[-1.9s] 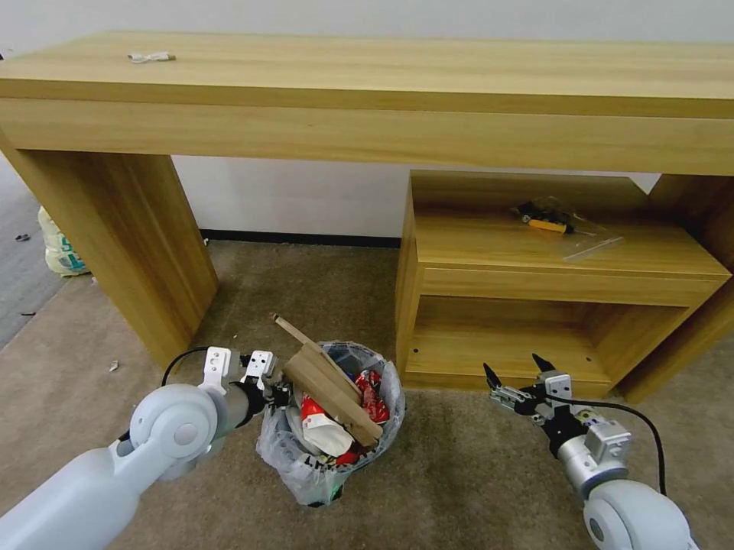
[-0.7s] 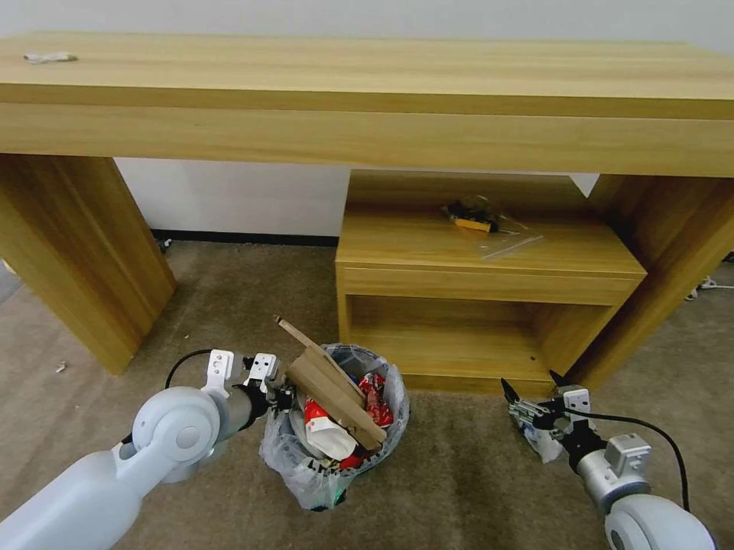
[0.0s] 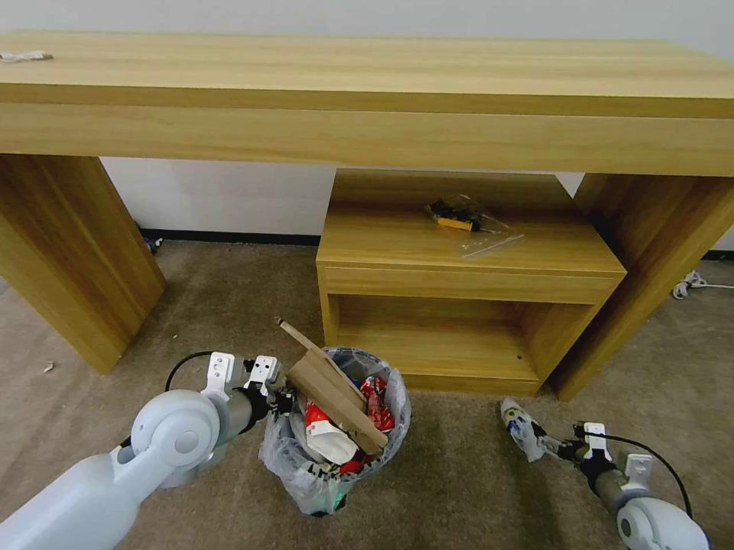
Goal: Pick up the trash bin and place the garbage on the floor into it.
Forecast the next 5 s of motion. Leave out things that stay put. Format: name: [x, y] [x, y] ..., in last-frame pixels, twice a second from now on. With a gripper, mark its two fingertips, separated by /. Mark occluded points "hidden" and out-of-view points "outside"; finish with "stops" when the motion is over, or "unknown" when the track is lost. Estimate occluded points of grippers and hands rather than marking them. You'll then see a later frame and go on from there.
crumpled plastic bottle: [523, 430] [523, 430] [517, 416] [512, 402] [449, 389] [387, 376] [339, 370] [350, 389] stops
robot's right gripper: [575, 429]/[533, 425] [543, 427]/[514, 424] [532, 427]/[523, 426] [522, 394]/[522, 394] [467, 336]/[467, 336] [395, 334]/[395, 334] [347, 366]/[347, 366] [358, 382]/[358, 382] [366, 391]/[366, 391] [382, 354]/[366, 378] [408, 314]/[370, 355]

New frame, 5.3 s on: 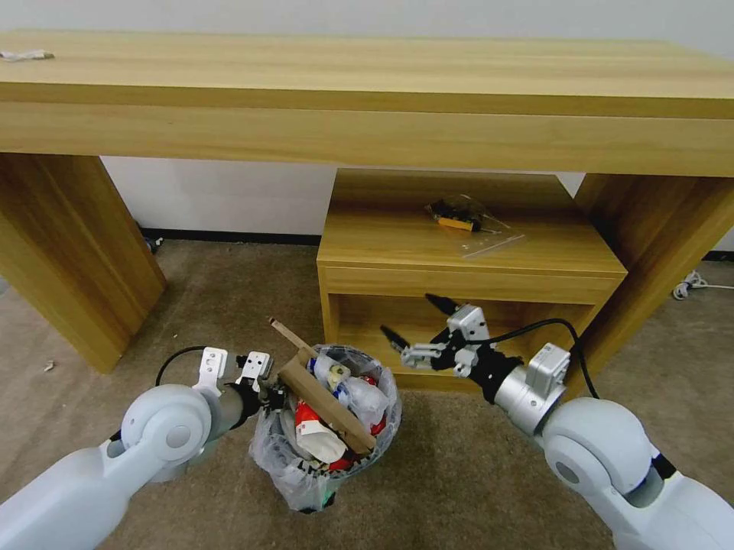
trash bin with plastic liner: [326, 426] [306, 416] [269, 411] [237, 415] [222, 426] [221, 427] [223, 422] [225, 418] stops
crumpled plastic bottle: [350, 391] [328, 378] [289, 370] [256, 371] [238, 381] [233, 380] [235, 374] [238, 368] [240, 364] stops
robot's left gripper: [291, 390]/[291, 390] [270, 385]/[270, 385] [232, 377]/[232, 377] [197, 394]/[197, 394] [182, 410]/[182, 410] [174, 417]/[174, 417] [185, 409]/[185, 409] [182, 407]/[190, 406] [167, 406]/[200, 402] [151, 406]/[201, 399] [127, 387]/[180, 377]
robot's right gripper: [433, 293]/[387, 324] [510, 303]/[457, 319] [572, 348]/[514, 362] [591, 356]/[533, 364] [611, 355]/[551, 360] stops

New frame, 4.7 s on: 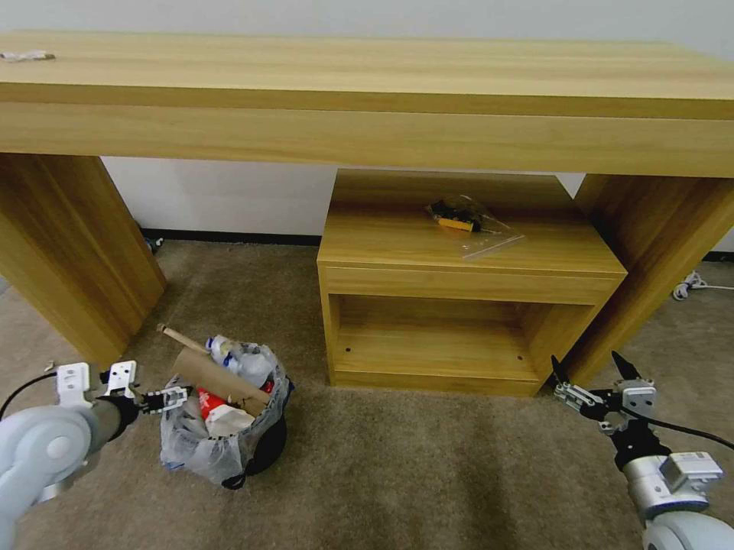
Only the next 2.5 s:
robot's left gripper: [142, 401]/[193, 393] [115, 384]/[170, 375] [99, 374]/[157, 372] [125, 386]/[188, 380] [179, 381]/[241, 374] [201, 384]/[260, 382]
robot's right gripper: [615, 355]/[554, 358] [621, 354]/[559, 357] [618, 355]/[553, 357] [623, 375]/[547, 378] [638, 411]/[557, 413] [651, 401]/[567, 402]

